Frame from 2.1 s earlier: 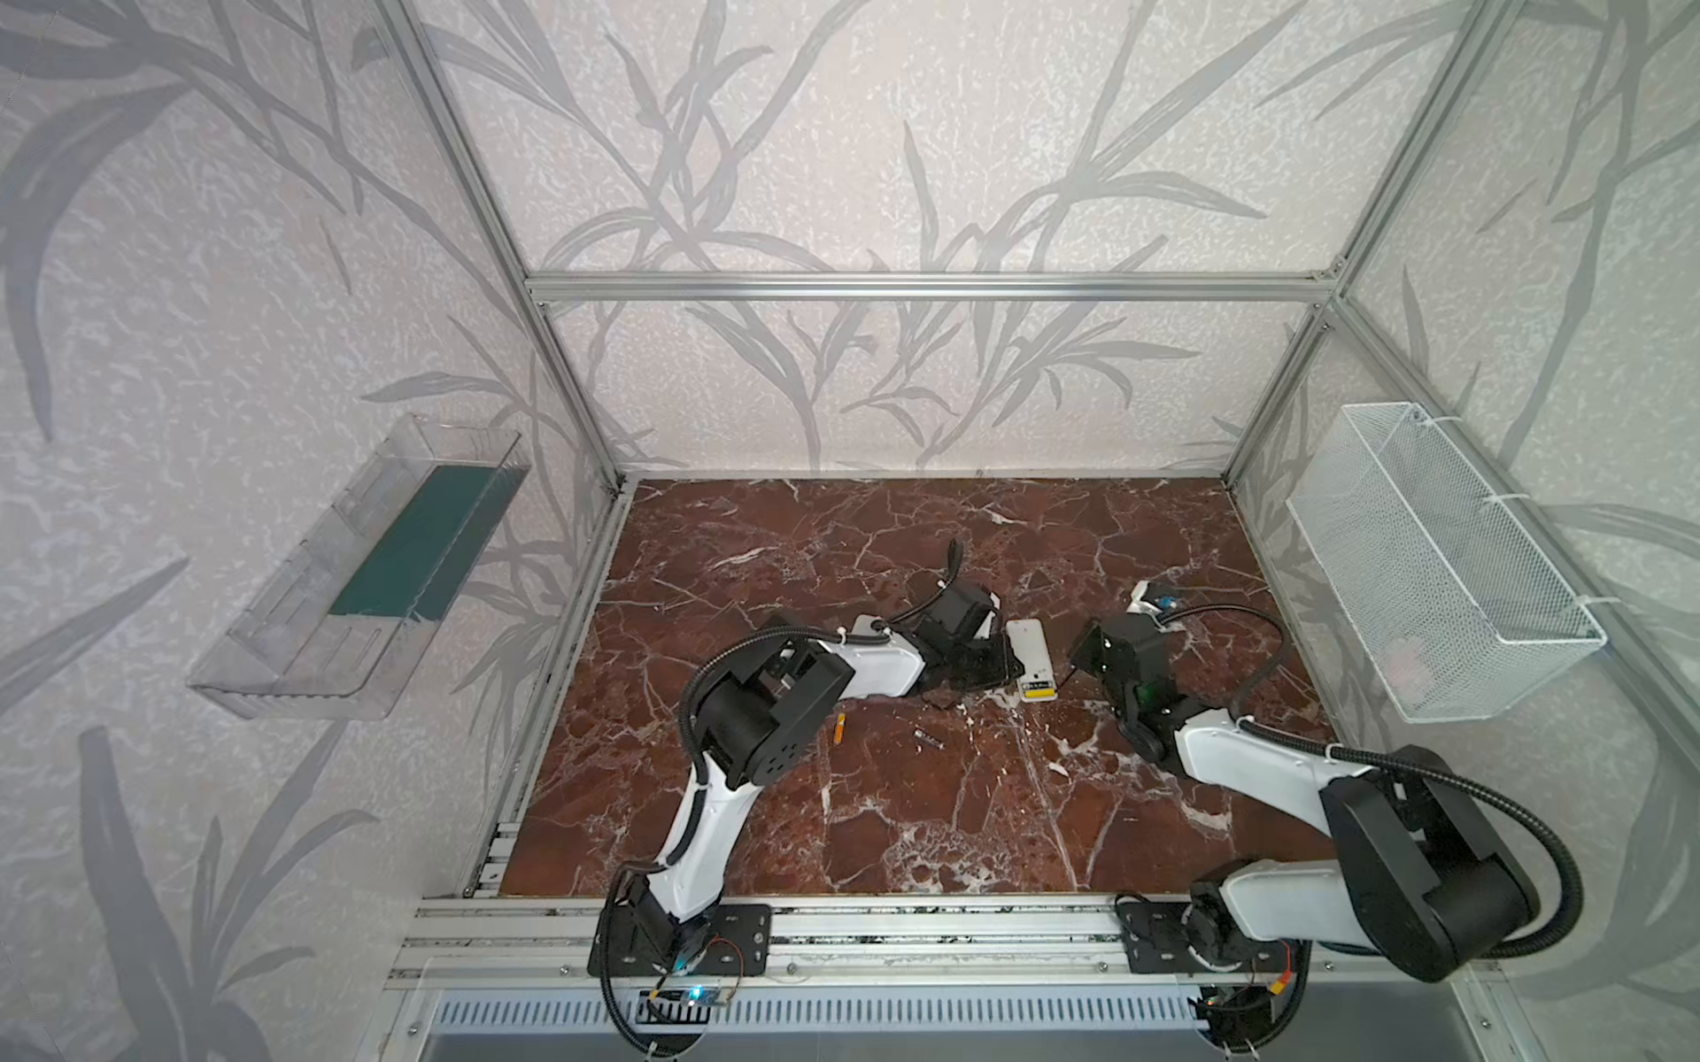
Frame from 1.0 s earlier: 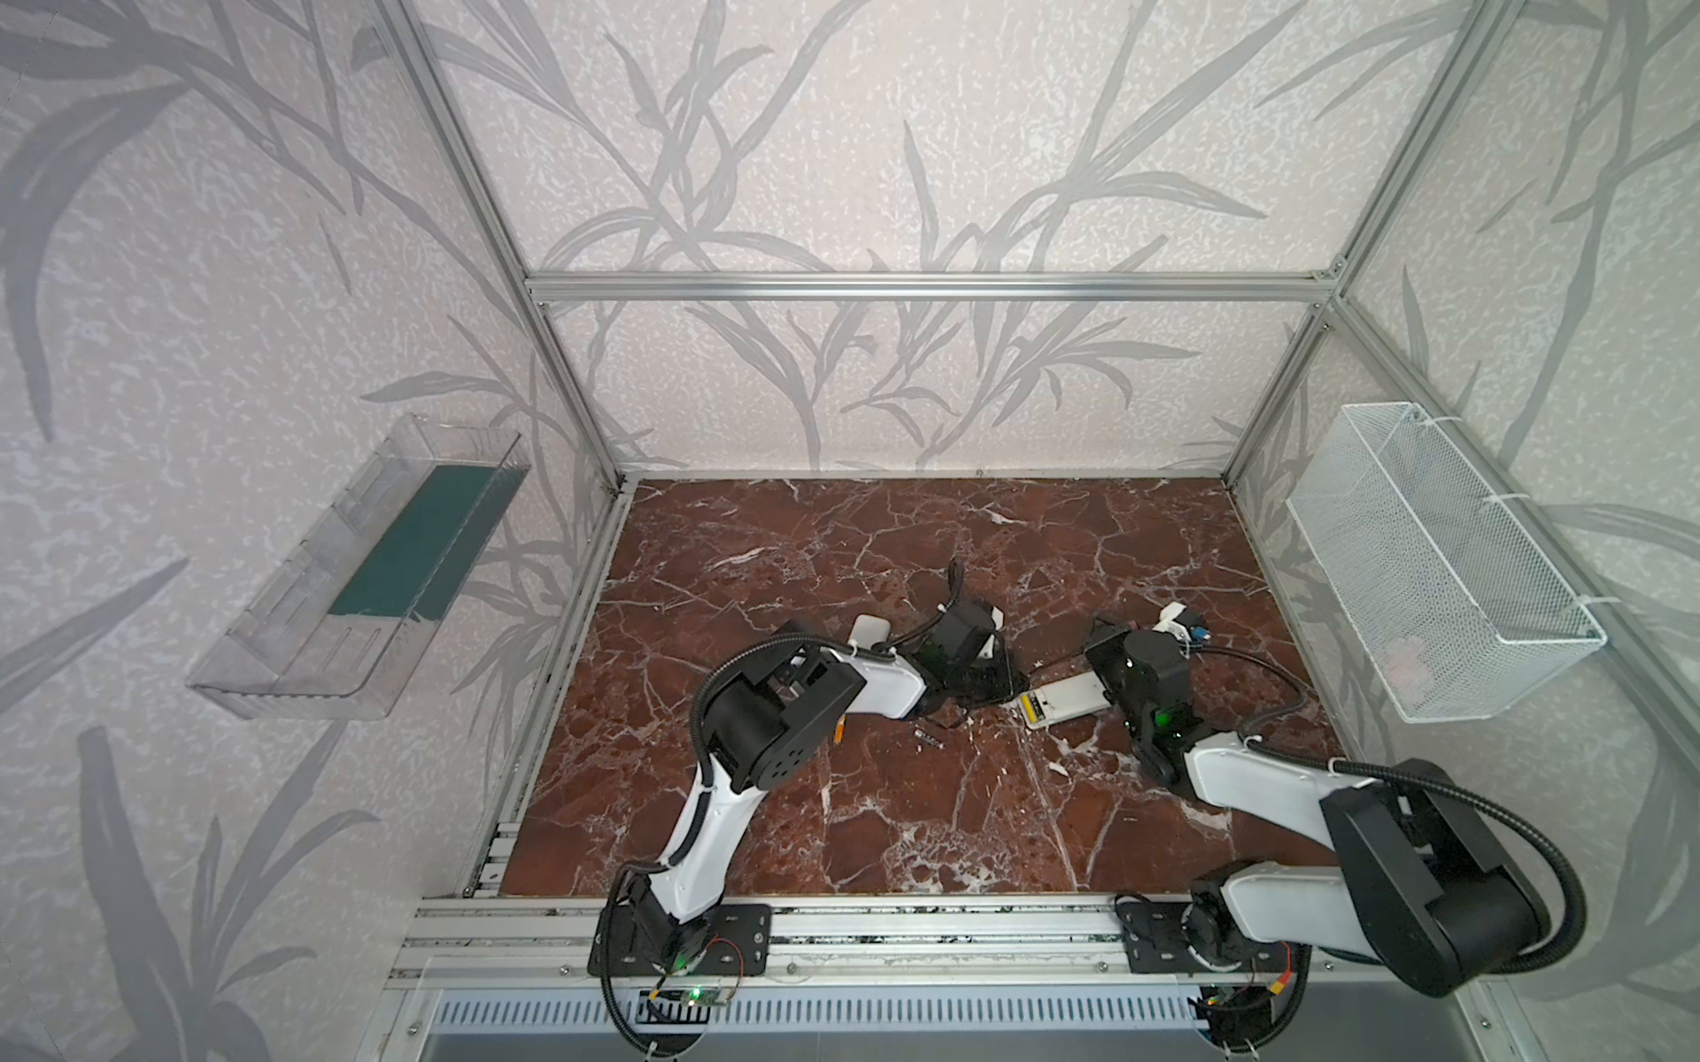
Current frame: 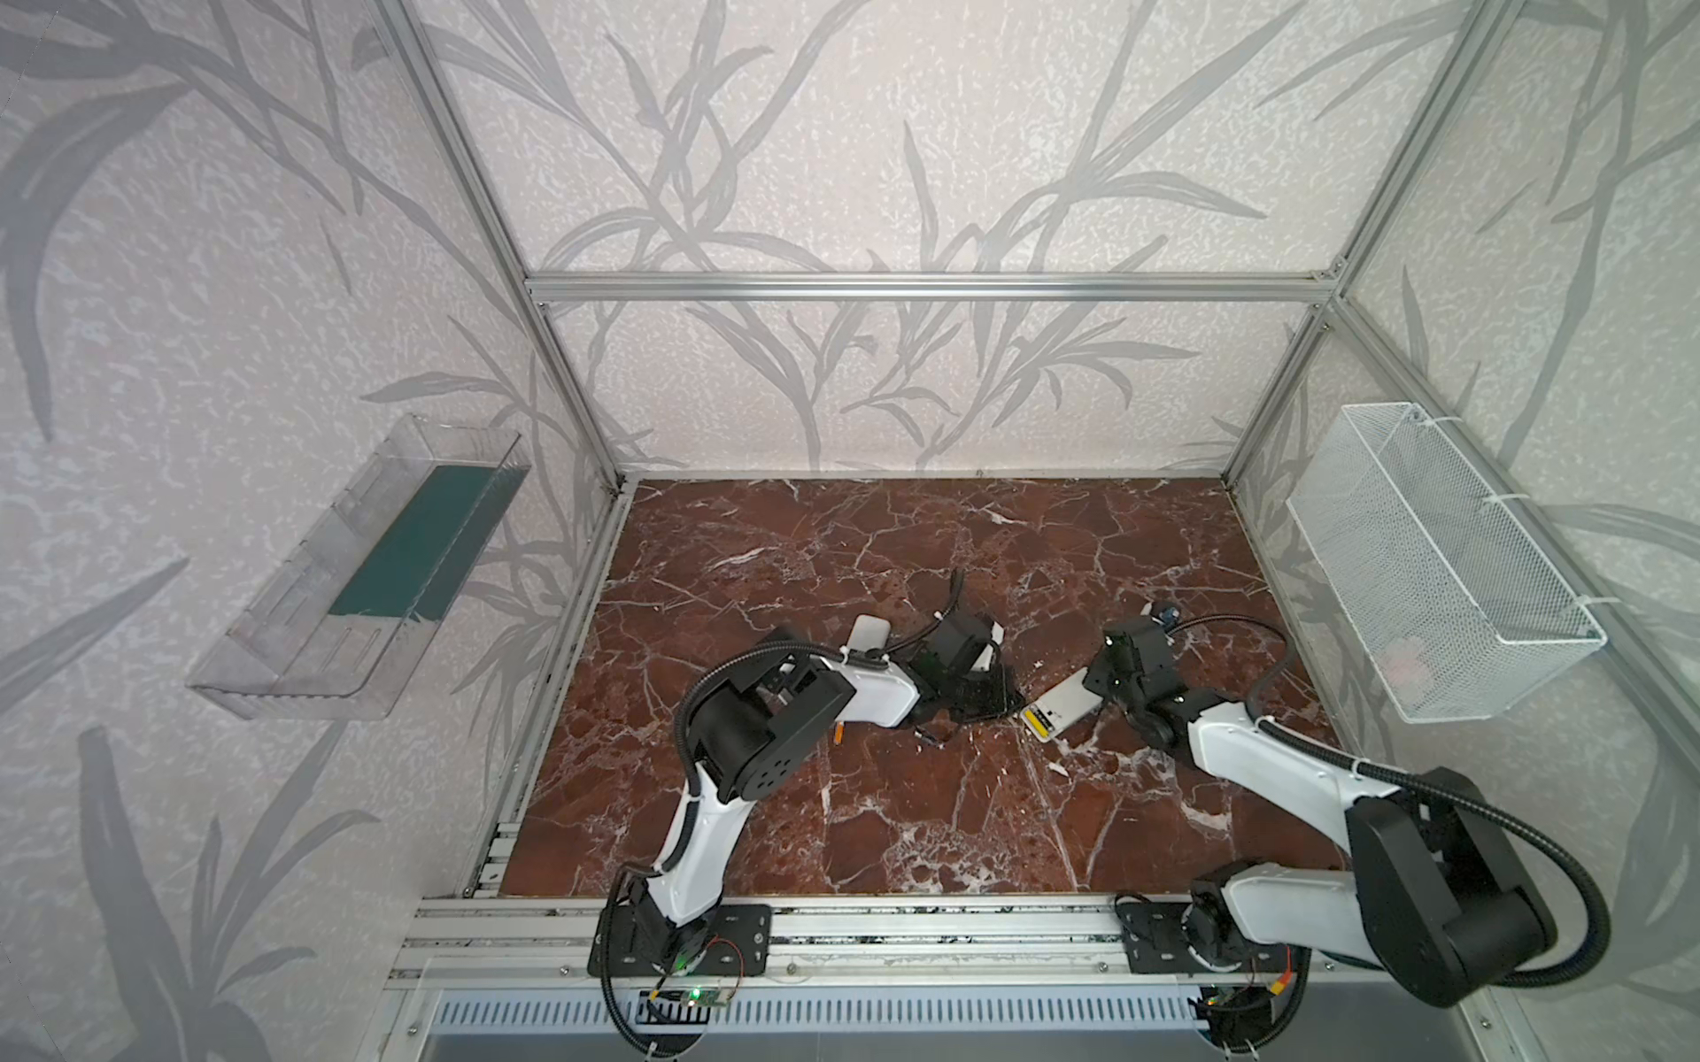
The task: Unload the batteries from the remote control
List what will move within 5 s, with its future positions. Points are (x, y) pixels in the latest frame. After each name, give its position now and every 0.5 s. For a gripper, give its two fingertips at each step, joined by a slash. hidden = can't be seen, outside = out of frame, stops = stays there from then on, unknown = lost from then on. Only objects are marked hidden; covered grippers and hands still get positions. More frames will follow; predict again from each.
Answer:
thin black screwdriver: (1092, 696) (1076, 663) (1067, 644) (1081, 653) (1076, 675) (1066, 677) (1056, 677) (1075, 675) (1083, 660) (1044, 620) (1080, 637)
robot's left gripper: (1026, 705)/(1026, 705) (1025, 709)/(1025, 709) (1019, 705)/(1025, 704) (1016, 698)/(1029, 695) (1018, 693)/(1032, 690) (1019, 693)/(1032, 690) (1021, 692)/(1033, 689) (1037, 682)/(1049, 679) (1021, 677)/(1034, 675) (1011, 722)/(1020, 722) (1066, 736)/(1075, 739)
robot's right gripper: (1106, 655)/(1117, 660) (1076, 612)/(1086, 616) (1065, 588)/(1075, 591) (1074, 594)/(1085, 596) (1068, 624)/(1079, 624) (1053, 624)/(1064, 624) (1042, 618)/(1053, 618) (1090, 625)/(1101, 627) (1081, 589)/(1092, 590) (1026, 573)/(1036, 572) (1064, 593)/(1075, 592)

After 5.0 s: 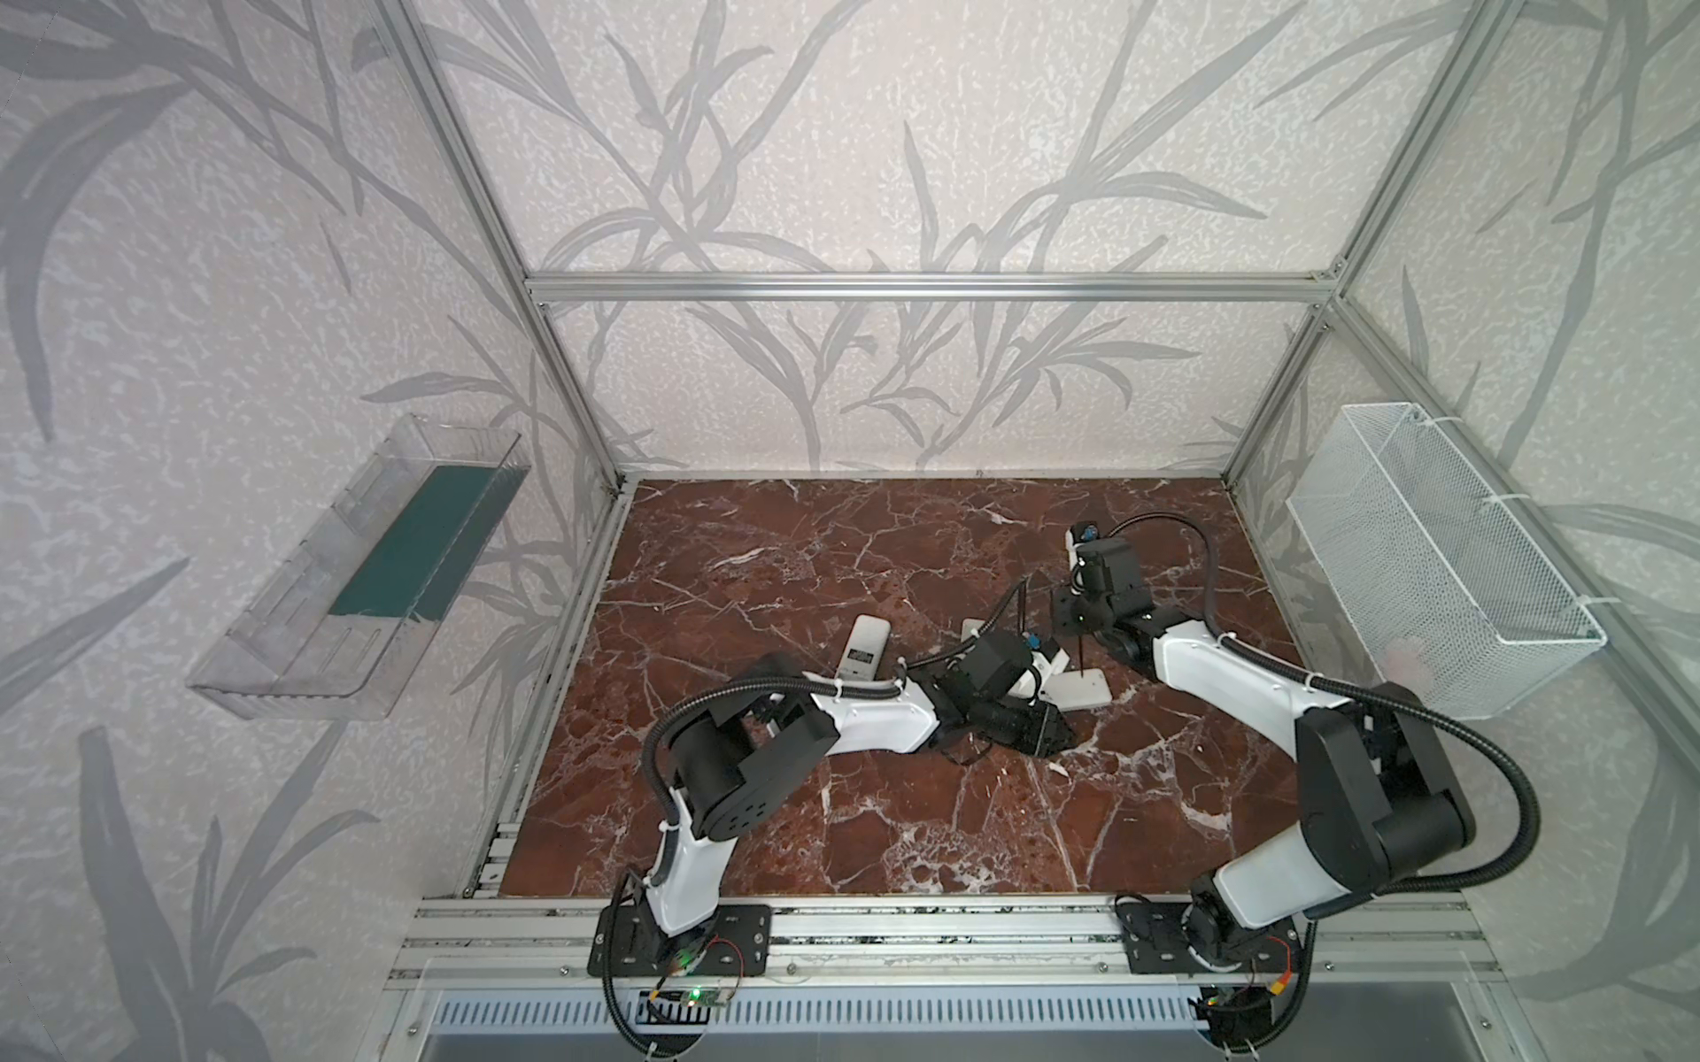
yellow battery: hidden (1028, 698) hidden (1041, 674) (1060, 674) stops
thin black screwdriver: (1078, 635) (1108, 666) (1092, 631) (1083, 635) (1078, 658) (1102, 669) (1081, 648) stops
robot's left gripper: (1067, 736)/(1076, 739) (1030, 734)/(1040, 735) (1043, 715)/(1052, 716) (1003, 652)/(1011, 651) (997, 666)/(1005, 665) (1029, 698)/(1039, 697) (1041, 708)/(1051, 707) stops
robot's right gripper: (1061, 590)/(1072, 589) (1094, 623)/(1105, 623) (1079, 581)/(1091, 581) (1067, 587)/(1078, 588) (1065, 631)/(1076, 633) (1101, 618)/(1113, 622) (1090, 590)/(1101, 595) stops

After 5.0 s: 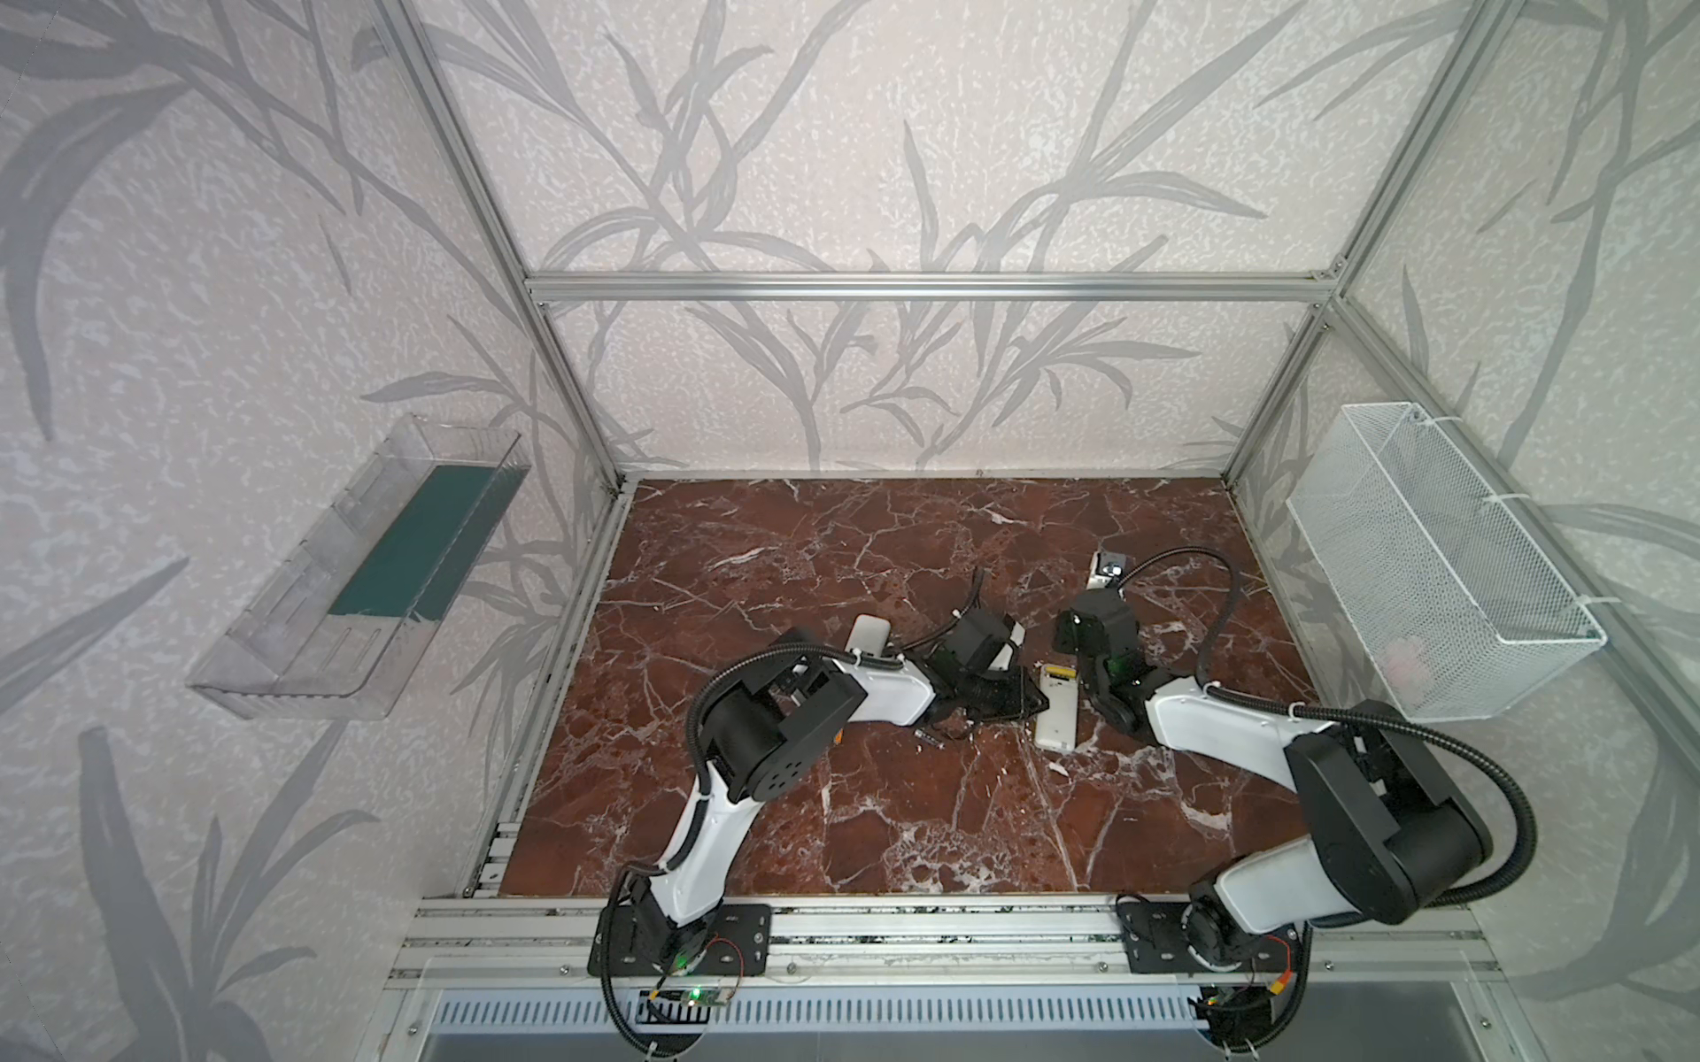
yellow battery: (1057, 672) (1057, 672) (1057, 672) (1057, 672) (1057, 672) (1055, 672) (1052, 672) (1053, 672) (1055, 672) (1055, 673) (1025, 696)
thin black screwdriver: (1073, 643) (1073, 643) (1073, 645) (1073, 643) (1073, 643) (1077, 650) (1082, 655) (1086, 638) (1088, 622) (1078, 627) (1034, 640)
robot's left gripper: (1041, 708)/(1050, 706) (1041, 708)/(1050, 707) (1041, 708)/(1050, 706) (1040, 707)/(1050, 706) (1041, 707)/(1050, 705) (1041, 707)/(1051, 706) (1042, 708)/(1051, 706) (1043, 708)/(1051, 705) (1039, 704)/(1049, 702) (1020, 683)/(1030, 682) (1001, 684)/(1011, 684)
robot's right gripper: (1079, 595)/(1091, 597) (1082, 594)/(1093, 596) (1079, 600)/(1090, 602) (1082, 593)/(1094, 594) (1079, 596)/(1091, 598) (1094, 598)/(1105, 603) (1099, 615)/(1108, 621) (1101, 602)/(1110, 608) (1105, 567)/(1117, 571) (1094, 594)/(1105, 597) (1027, 593)/(1037, 595)

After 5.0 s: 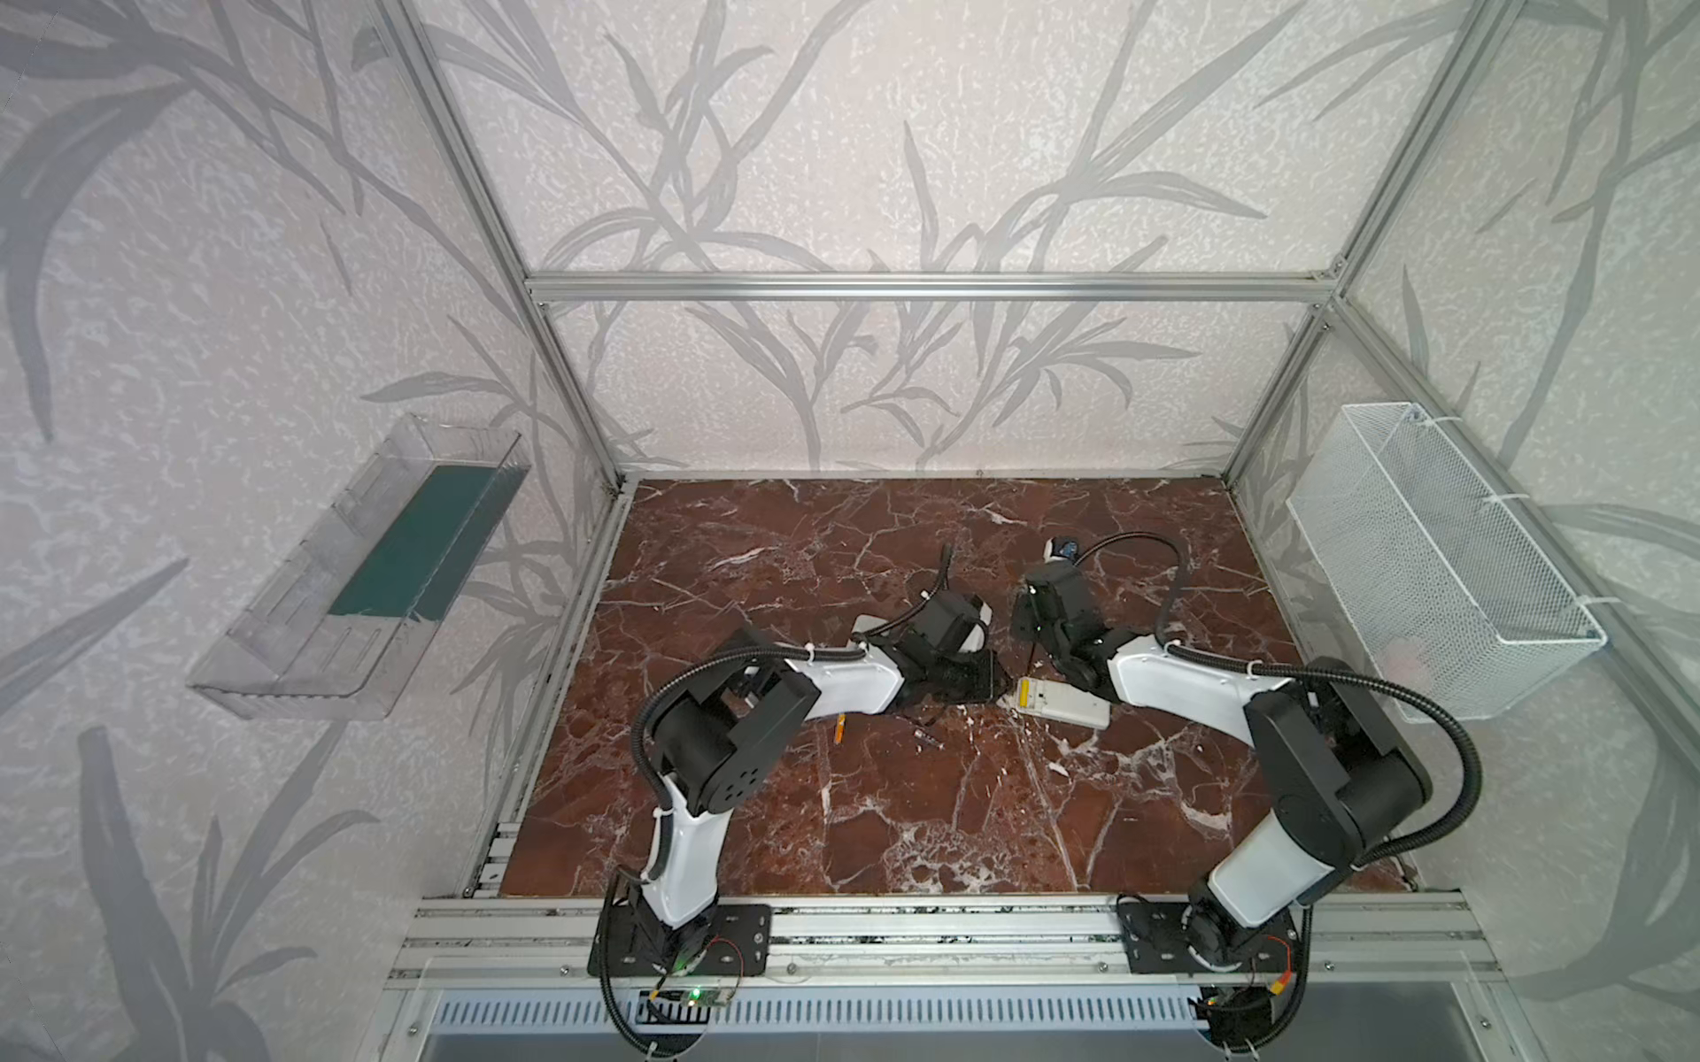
yellow battery: (1025, 696) (1023, 701) (1025, 701) (1025, 691) (1025, 690) (1023, 692) (1021, 695) (1020, 696) (1007, 770) (996, 847) (996, 847)
thin black screwdriver: (1033, 640) (1042, 651) (1051, 683) (1049, 673) (1047, 667) (1047, 671) (1047, 675) (1051, 680) (1052, 684) (1047, 685) (1075, 647)
robot's right gripper: (1029, 592)/(1040, 594) (1047, 581)/(1058, 583) (1050, 630)/(1061, 633) (1054, 617)/(1064, 621) (1048, 609)/(1059, 612) (1044, 612)/(1054, 616) (1053, 620)/(1061, 625) (1070, 631)/(1076, 638) (1072, 640)/(1076, 648) (1064, 635)/(1070, 642) (1076, 575)/(1085, 580)

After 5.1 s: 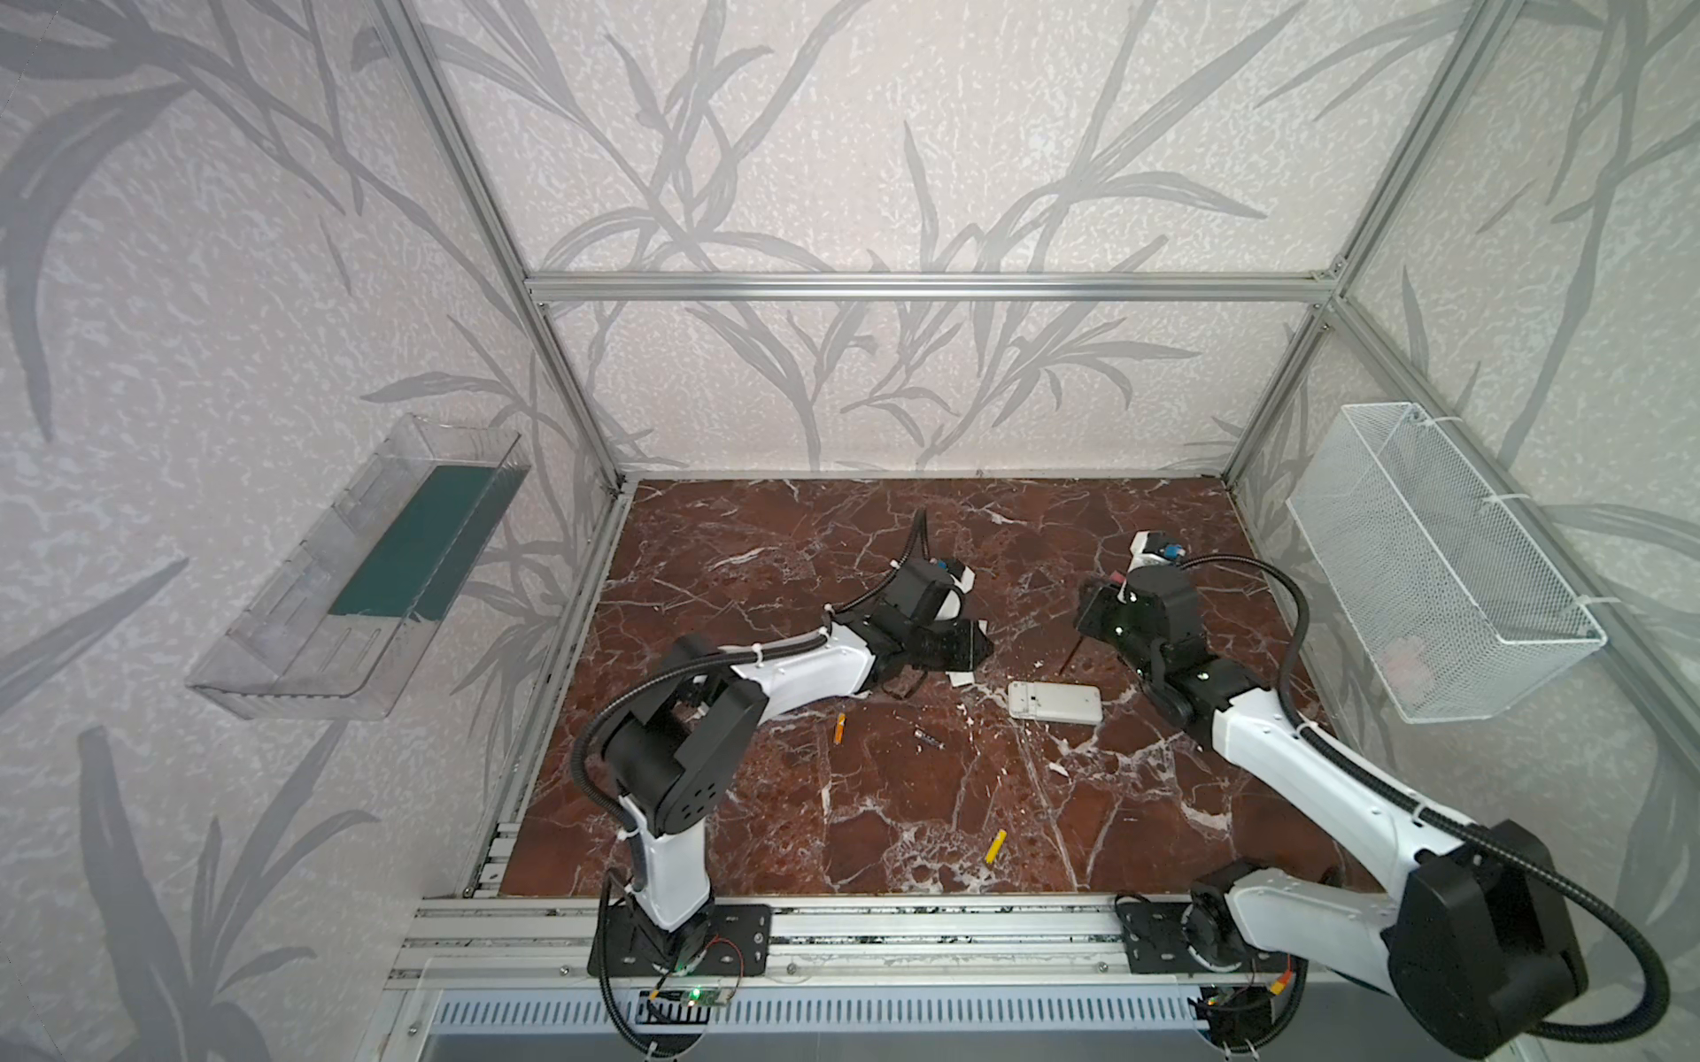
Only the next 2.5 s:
thin black screwdriver: (1081, 640) (1132, 696) (1130, 715) stops
robot's left gripper: (985, 647)/(992, 647) (910, 622)/(918, 621) (864, 620)/(873, 619) (779, 576)/(810, 574) (642, 587)/(715, 574) (638, 638)/(706, 623)
robot's right gripper: (1082, 580)/(1092, 584) (1136, 670)/(1148, 674) (1114, 685)/(1144, 696) (1136, 641)/(1186, 655) (1142, 647)/(1211, 657) (1127, 634)/(1194, 639)

